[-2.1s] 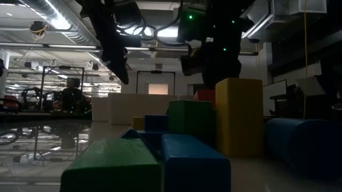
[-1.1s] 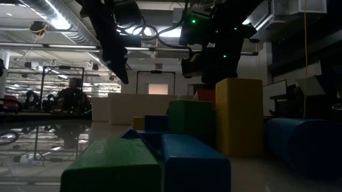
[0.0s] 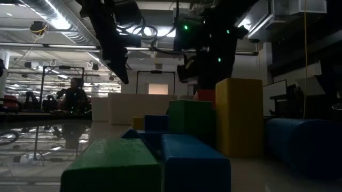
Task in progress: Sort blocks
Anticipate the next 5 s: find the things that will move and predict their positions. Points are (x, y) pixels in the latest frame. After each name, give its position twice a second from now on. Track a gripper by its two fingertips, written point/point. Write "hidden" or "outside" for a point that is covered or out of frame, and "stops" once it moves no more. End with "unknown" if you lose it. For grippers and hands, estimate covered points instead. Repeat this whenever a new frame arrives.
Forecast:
small blue block: hidden hidden (219, 74) (222, 81) hidden hidden hidden hidden hidden hidden hidden
flat yellow block: (145, 124) (145, 124) (145, 124) (145, 124) (145, 124) (145, 124) (146, 123) (143, 97) (137, 64) (137, 69) hidden
robot's left gripper: (126, 82)/(126, 83) (126, 82)/(127, 83) (127, 81)/(128, 82) (138, 71)/(140, 66) (145, 63)/(147, 53) (141, 111)/(143, 110) (140, 131)/(140, 132) (132, 103)/(130, 102) (127, 63)/(126, 62) (131, 75)/(131, 75) (130, 77)/(130, 78)
robot's right gripper: (207, 125)/(207, 125) (210, 73)/(210, 73) (225, 78)/(226, 78) (223, 84)/(224, 84) (222, 85)/(225, 85) (222, 85)/(225, 85) (215, 78)/(219, 82) (209, 70)/(211, 75) (200, 62)/(201, 67) (182, 62)/(184, 69) (182, 91)/(184, 94)

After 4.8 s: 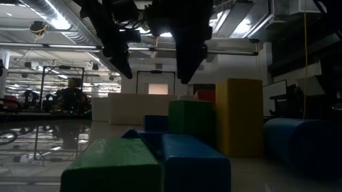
robot's left gripper: (130, 77)/(130, 78) (130, 78)/(129, 79) (130, 78)/(130, 79) (128, 76)/(128, 76) (104, 62)/(104, 61) (88, 55)/(90, 51) (90, 42)/(97, 33) (132, 51)/(139, 38) (160, 90)/(162, 88) (163, 113)/(158, 118) (164, 115)/(157, 119)
robot's right gripper: (180, 80)/(183, 84) (189, 107)/(191, 108) (195, 118)/(196, 118) (197, 95)/(198, 96) (171, 76)/(172, 77) (166, 81)/(168, 82) (165, 80)/(167, 82) (186, 84)/(186, 86) (192, 85)/(192, 86) stops

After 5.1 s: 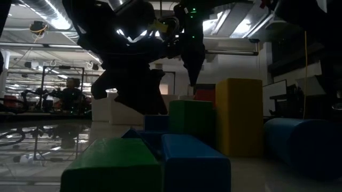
small red block: hidden hidden hidden hidden (153, 114) (171, 75) (186, 69) hidden hidden hidden hidden
robot's left gripper: (165, 114)/(157, 119) (163, 115)/(153, 119) (164, 118)/(155, 124) (159, 127)/(150, 132) (158, 113)/(153, 114) (176, 64)/(175, 63) (189, 73)/(190, 74) (189, 69)/(192, 72) (178, 34)/(180, 29) (167, 24)/(163, 11) (155, 0)/outside
robot's right gripper: (193, 85)/(193, 86) (193, 85)/(193, 86) (195, 84)/(195, 85) (203, 65)/(205, 68) (211, 18)/(214, 28) outside/(227, 9) (224, 1)/(230, 19) outside/(219, 15) outside/(233, 18) (242, 14)/(226, 43) (242, 54)/(228, 72)

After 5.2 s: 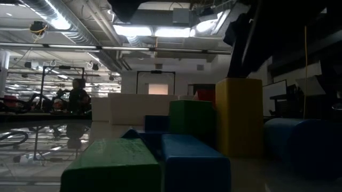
tall yellow block: (239, 118) (239, 118) (248, 86) (171, 21) hidden hidden hidden hidden hidden hidden hidden
blue cylinder: (305, 147) (305, 147) (318, 148) (285, 148) (274, 147) (273, 147) (271, 147) (275, 147) (279, 148) (296, 148) (312, 148)
robot's left gripper: outside outside outside outside (52, 6)/outside (55, 11)/outside (70, 12)/outside (91, 24)/(62, 9) (94, 28)/(69, 12) stops
robot's right gripper: (246, 68)/(230, 83) (240, 99)/(226, 106) (245, 84)/(235, 96) outside/(158, 1) (147, 55)/(151, 55) (150, 83)/(155, 84) (163, 34)/(168, 41) outside outside (244, 74)/(292, 84) (286, 119)/(330, 119)

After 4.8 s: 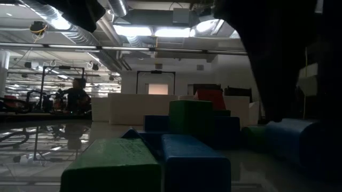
blue cylinder: (309, 148) (317, 149) (246, 46) (198, 28) (201, 60) hidden hidden hidden hidden hidden hidden
robot's left gripper: (93, 29)/(70, 11) (94, 28)/(70, 11) (94, 28)/(70, 10) (109, 24)/(90, 8) (127, 38)/(116, 28) (133, 44)/(128, 34) (165, 20)/outside (182, 3)/outside (171, 78)/(114, 78) (149, 126)/(66, 145) (122, 164)/(46, 189)
robot's right gripper: (277, 116)/(324, 118) (289, 173)/(339, 174) (255, 68)/(276, 69) (182, 34)/(190, 36) (198, 71)/(203, 70) (223, 93)/(230, 91) (233, 97)/(239, 94) (232, 73)/(238, 72) (227, 49)/(233, 51) (223, 30)/(227, 36) (222, 15)/(224, 24)

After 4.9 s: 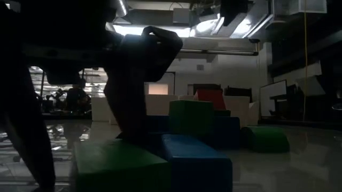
long green block: (119, 170) (113, 162) (174, 1) hidden hidden hidden hidden hidden hidden hidden hidden
long blue block: (195, 163) (200, 163) (204, 162) (204, 162) (204, 162) (204, 162) (204, 162) (207, 153) (220, 105) (233, 57) (213, 23)
blue triangular block: (130, 145) (122, 145) stops
robot's left gripper: (134, 157)/(46, 187) (106, 149)/(66, 151) outside (174, 50)/(178, 51) (162, 68)/(167, 68) (156, 73)/(162, 74) (148, 78)/(152, 80) (151, 76)/(153, 78) (150, 77)/(153, 78) (133, 81)/(133, 83) (95, 79)/(87, 81)
robot's right gripper: (221, 18)/(224, 26) (226, 4)/(228, 15) outside outside outside outside/(228, 15) (157, 50)/(207, 79) (152, 134)/(209, 153) (184, 156)/(202, 160) (211, 74)/(227, 80) (200, 21)/(207, 24)

